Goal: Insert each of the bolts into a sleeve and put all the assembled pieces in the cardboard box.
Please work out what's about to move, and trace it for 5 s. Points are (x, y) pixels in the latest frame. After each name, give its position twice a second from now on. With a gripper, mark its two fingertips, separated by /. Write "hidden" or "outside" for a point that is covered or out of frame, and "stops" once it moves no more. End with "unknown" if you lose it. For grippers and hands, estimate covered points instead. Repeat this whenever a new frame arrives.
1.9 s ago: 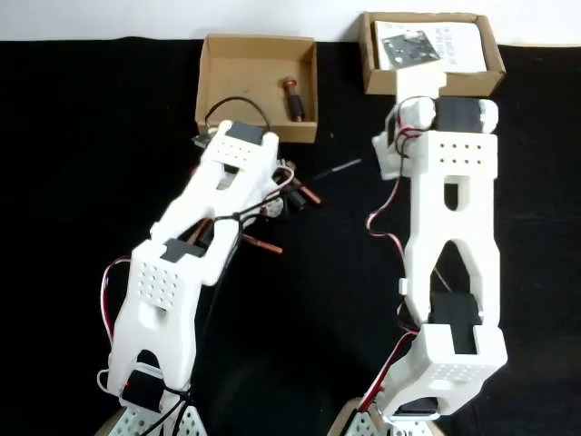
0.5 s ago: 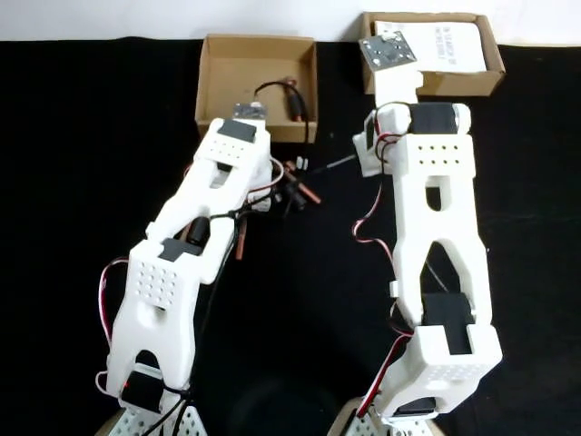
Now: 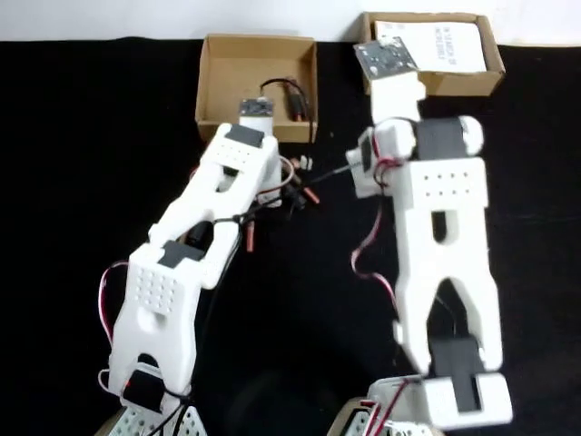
copper bolt: (251, 226) hidden (252, 145) (256, 161) (260, 172) (263, 182) (264, 181) (265, 173) (263, 165) (264, 170) (265, 174)
black sleeve: hidden hidden (287, 231) (275, 225) hidden hidden hidden hidden hidden hidden hidden
left gripper: (243, 208)/(257, 209) (235, 175)/(250, 178) (243, 148)/(261, 153) (246, 159)/(267, 168) (250, 168)/(271, 178) (254, 176)/(274, 187) (254, 175)/(275, 186) (255, 166)/(276, 177) (253, 158)/(274, 171) (255, 163)/(274, 175) (257, 167)/(276, 179)
right gripper: (385, 164)/(402, 161) (375, 215)/(393, 211) (280, 234)/(295, 226) (267, 231)/(283, 223) (263, 228)/(279, 221) (260, 227)/(276, 218) (261, 213)/(277, 204) stops

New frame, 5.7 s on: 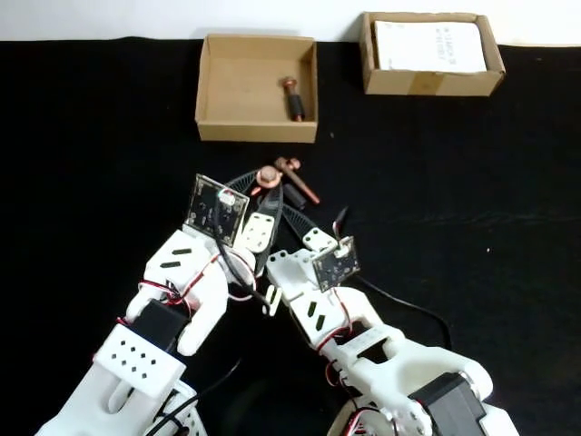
copper bolt: (268, 179) (273, 192) (280, 155) (284, 87) (288, 91) (290, 106) (294, 113) (293, 114) (293, 114) (293, 114) hidden
black sleeve: (267, 203) (273, 200) (280, 155) (283, 88) (288, 92) (290, 105) hidden (286, 114) (286, 114) (286, 114) hidden
left gripper: (260, 172)/(278, 183) (246, 177)/(281, 188) (194, 184)/(231, 193) (148, 216)/(177, 220) (162, 238)/(183, 242) (162, 240)/(183, 243) (162, 240)/(183, 243) (155, 242)/(177, 245) (122, 255)/(144, 254) (106, 264)/(128, 258) (105, 264)/(128, 257)
right gripper: (261, 211)/(277, 203) (265, 207)/(281, 198) (269, 154)/(289, 147) (272, 85)/(293, 81) (278, 92)/(297, 87) (280, 109)/(299, 104) (281, 94)/(305, 88) (294, 94)/(320, 85) (317, 125)/(343, 119) (295, 172)/(317, 165) (287, 196)/(307, 187)

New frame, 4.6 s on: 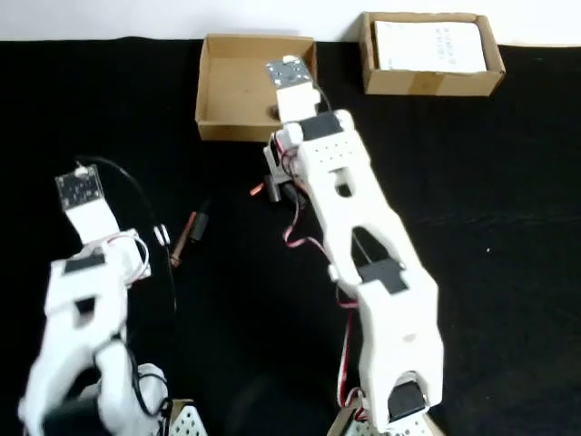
copper bolt: hidden hidden hidden hidden hidden (298, 181) (298, 180) (298, 178) (299, 177) (287, 187) (272, 201)
left gripper: (103, 265)/(126, 259) (105, 263)/(128, 257) (105, 263)/(128, 257) (107, 251)/(129, 246) (109, 231)/(132, 227) (112, 211)/(134, 207) (144, 200)/(167, 194) (197, 194)/(220, 183) (250, 187)/(274, 173) (260, 191)/(283, 183) (259, 196)/(282, 198)
right gripper: (290, 183)/(310, 175) (286, 200)/(306, 190) (287, 200)/(303, 191) (303, 188)/(317, 181) (329, 169)/(344, 163) (355, 150)/(371, 145) (385, 137)/(402, 134) (419, 127)/(436, 126) (453, 117)/(470, 119) (458, 115)/(476, 117) (457, 114)/(475, 116)

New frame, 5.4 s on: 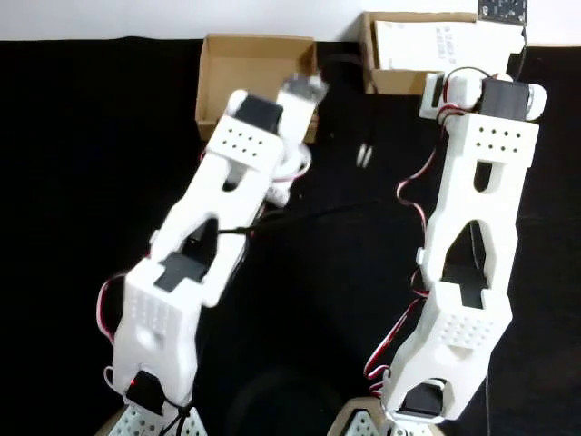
copper bolt: (261, 213) hidden (257, 263) (261, 258) hidden (219, 143) (240, 141) (261, 138) (273, 140) (273, 145) (277, 148)
black sleeve: hidden hidden hidden hidden hidden (346, 223) (323, 215) (301, 207) (285, 203) stops
left gripper: (258, 201)/(281, 211) (259, 229)/(278, 238) (257, 241)/(272, 245) (260, 237)/(274, 242) (234, 175)/(249, 180) (210, 144)/(229, 149) (230, 141)/(250, 147) (250, 137)/(272, 145) (262, 138)/(285, 146) (262, 141)/(285, 149) (266, 143)/(289, 153)
right gripper: (457, 114)/(474, 115) (450, 113)/(468, 114) (450, 113)/(468, 114) (450, 117)/(468, 119) (480, 148)/(499, 151) (339, 229)/(358, 222) (316, 222)/(334, 213) (293, 214)/(310, 205) (278, 211)/(294, 201) stops

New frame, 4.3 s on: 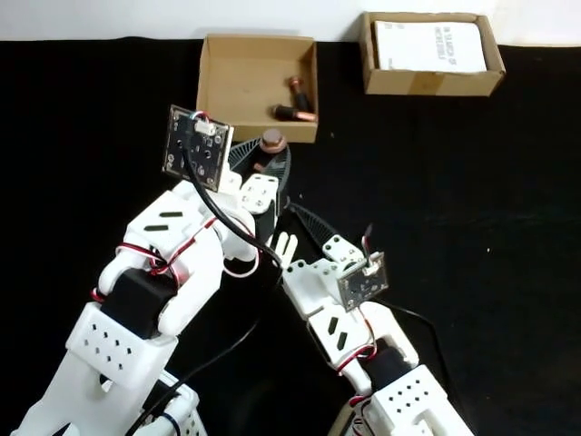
copper bolt: (272, 144) (273, 145) (277, 150) (281, 158) (283, 175) (288, 170) (312, 121) (337, 73) (319, 15) (319, 47) (313, 84)
black sleeve: (283, 204) (284, 203) (285, 204) (285, 204) hidden (291, 181) (314, 128) (337, 75) (318, 15) (319, 49) (313, 85)
left gripper: (261, 141)/(284, 149) (262, 142)/(285, 150) (266, 144)/(289, 155) (269, 152)/(292, 163) (268, 172)/(301, 186) (231, 185)/(280, 202) (166, 176)/(213, 186) (100, 168)/(145, 171) (131, 217)/(161, 221) (133, 259)/(157, 260) (123, 264)/(145, 263)
right gripper: (276, 212)/(292, 203) (277, 212)/(293, 202) (278, 212)/(294, 203) (279, 212)/(295, 202) (278, 212)/(295, 202) (283, 190)/(302, 181) (303, 134)/(325, 126) (323, 77)/(349, 71) (306, 17)/(330, 14) (307, 52)/(328, 48) (302, 89)/(321, 85)

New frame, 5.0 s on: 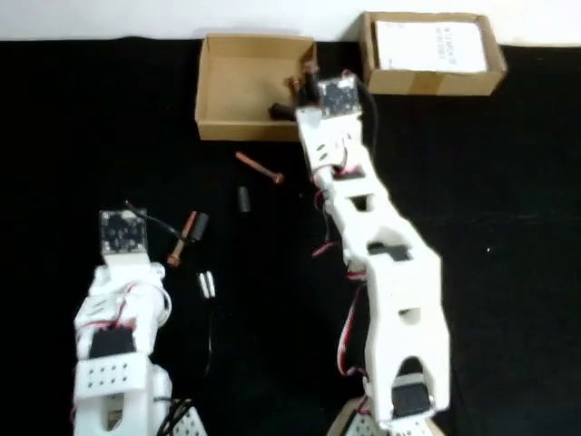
copper bolt: (313, 84) (306, 81) (303, 96) stops
black sleeve: (313, 85) (305, 79) (301, 90) stops
copper bolt with black sleeve: (300, 98) (299, 96) (287, 100) (281, 103) stops
left gripper: (123, 264)/(145, 263) (123, 264)/(145, 263) (123, 264)/(145, 263) (111, 272)/(133, 268) (92, 285)/(113, 275) (94, 286)/(117, 278) stops
right gripper: (302, 89)/(321, 85) (295, 84)/(315, 80) (298, 73)/(325, 66) (280, 113)/(306, 105) (249, 184)/(272, 173) (241, 195)/(263, 186) (236, 181)/(259, 173) (230, 181)/(253, 180) (231, 193)/(255, 193) (234, 203)/(257, 203) (237, 204)/(254, 202)

